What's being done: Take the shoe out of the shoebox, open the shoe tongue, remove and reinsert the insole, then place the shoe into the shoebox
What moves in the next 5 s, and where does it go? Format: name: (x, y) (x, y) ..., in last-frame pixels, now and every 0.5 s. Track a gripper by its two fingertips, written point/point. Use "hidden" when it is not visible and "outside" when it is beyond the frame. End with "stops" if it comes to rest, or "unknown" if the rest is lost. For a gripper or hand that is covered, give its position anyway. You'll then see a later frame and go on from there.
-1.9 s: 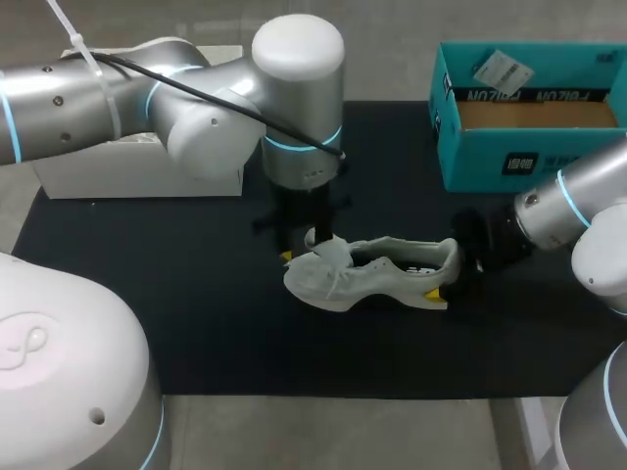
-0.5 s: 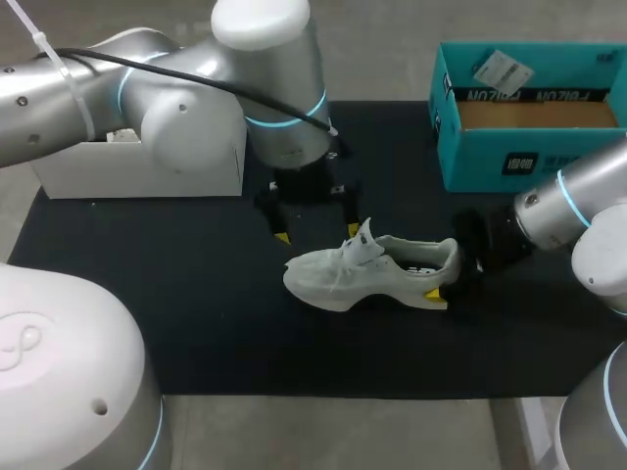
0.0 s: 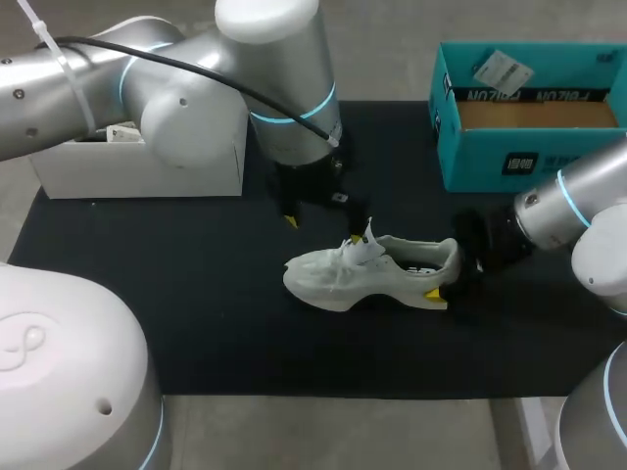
robot's left gripper: (303, 224)/(353, 238) (315, 217)/(348, 248) (338, 227)/(346, 248) (350, 236)/(350, 236) (378, 248)/(378, 248) (399, 252)/(399, 252) (413, 252)/(413, 252) (402, 265)/(402, 265) (385, 281)/(385, 281) (386, 275)/(385, 293) (390, 271)/(391, 288)

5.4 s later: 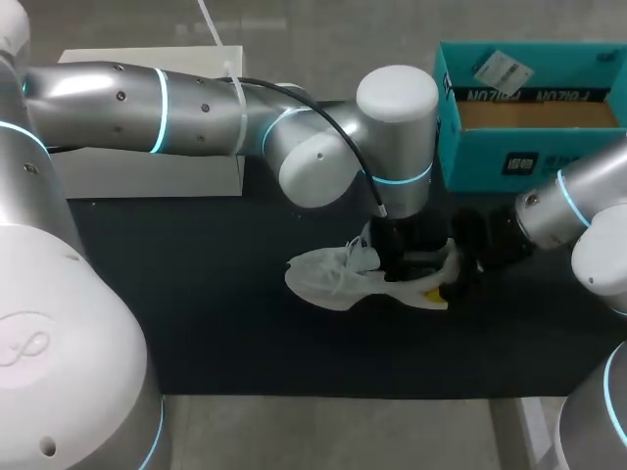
blue and black insole: (374, 274) (374, 273) (373, 272) (372, 268) (371, 263) (375, 255) (396, 239) (437, 195) (450, 154) (449, 154) (451, 149)
robot's left gripper: (391, 269)/(391, 290) (393, 271)/(395, 283) (392, 278)/(392, 278) (383, 270)/(383, 271) (385, 261)/(385, 261) (390, 245)/(390, 246) (412, 223)/(412, 223) (450, 173)/(450, 173) (457, 137)/(457, 137) (457, 138)/(457, 138) (464, 126)/(464, 126)

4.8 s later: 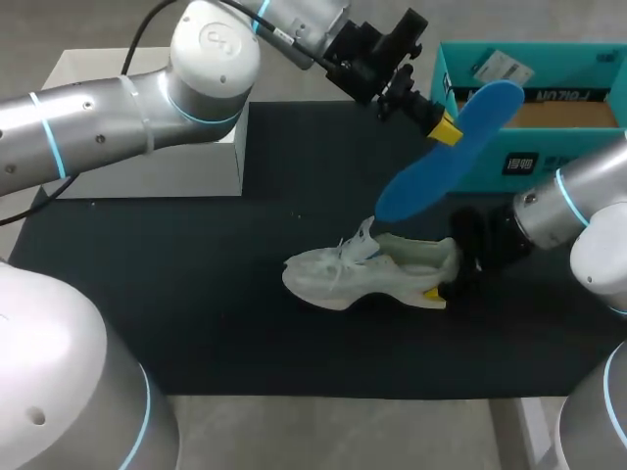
blue and black insole: (449, 154) (456, 141) (461, 145) (436, 175) (407, 208) (385, 213) (391, 209) (397, 204) stops
robot's left gripper: (457, 138)/(457, 138) (464, 114)/(464, 114) (463, 116)/(463, 116) (430, 145)/(429, 145) (398, 176)/(397, 176) (367, 183)/(367, 183) (375, 178)/(375, 178) (381, 174)/(381, 174) stops
robot's right gripper: (427, 298)/(425, 265) (427, 298)/(425, 265) (427, 298)/(425, 265) (427, 298)/(425, 265) (427, 298)/(425, 265) (427, 298)/(425, 265) (427, 298)/(425, 265) (427, 301)/(425, 264) (432, 299)/(431, 263) (437, 289)/(440, 255) (441, 287)/(445, 253)

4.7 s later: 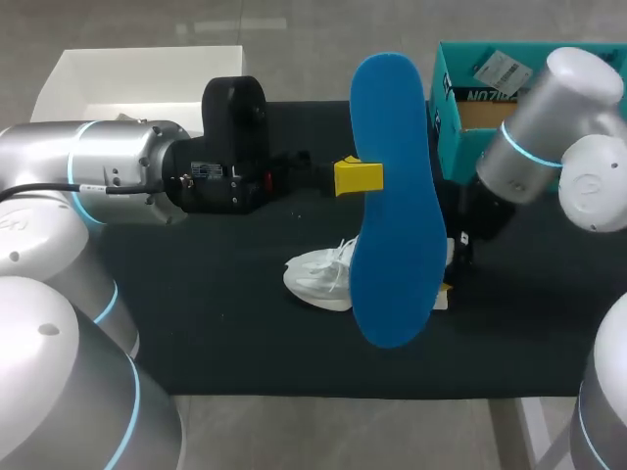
robot's right gripper: (438, 289)/(443, 255) (441, 287)/(445, 253) (447, 274)/(450, 239) (453, 258)/(455, 220) (453, 258)/(455, 219) (453, 258)/(456, 220) (453, 258)/(456, 219) (449, 251)/(455, 213) (419, 242)/(424, 207) (393, 253)/(397, 220) (388, 258)/(390, 241)

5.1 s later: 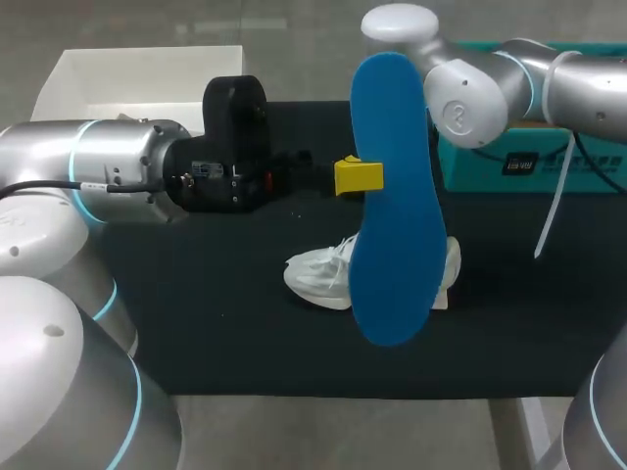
white sneaker: (371, 272) (361, 251) (351, 234) (350, 227) (355, 229) (365, 234) stops
robot's right gripper: (388, 255)/(390, 243) (381, 244)/(382, 242) (362, 224)/(364, 223) (357, 217)/(359, 217) (363, 223)/(365, 223) (377, 230)/(379, 230) (379, 228)/(381, 229) (376, 232)/(379, 232) (359, 214)/(390, 223) (367, 204)/(404, 217) (367, 204)/(404, 218)

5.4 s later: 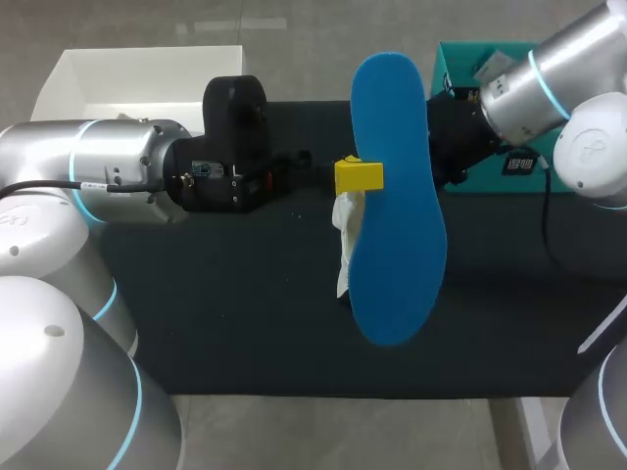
blue and black insole: (397, 203) (397, 203) (395, 202) (388, 199) (381, 196) (365, 174) (352, 162) (353, 159) (385, 146) (405, 144) (409, 145)
robot's left gripper: (382, 173)/(381, 173) (382, 173)/(381, 173) (382, 173)/(381, 173) (382, 173)/(381, 173) (371, 181)/(371, 182) (345, 161)/(345, 161) (344, 162)/(344, 163) (337, 162)/(337, 162) (375, 155)/(375, 155) (397, 153)/(397, 153) (404, 149)/(404, 149)
robot's right gripper: (364, 176)/(398, 197) (400, 120)/(418, 154) (424, 67)/(435, 111) (431, 64)/(440, 110) (431, 65)/(440, 110) (431, 65)/(440, 110) (431, 65)/(440, 110) (427, 71)/(436, 116) (416, 84)/(422, 117) (417, 92)/(421, 119) (418, 108)/(418, 111)

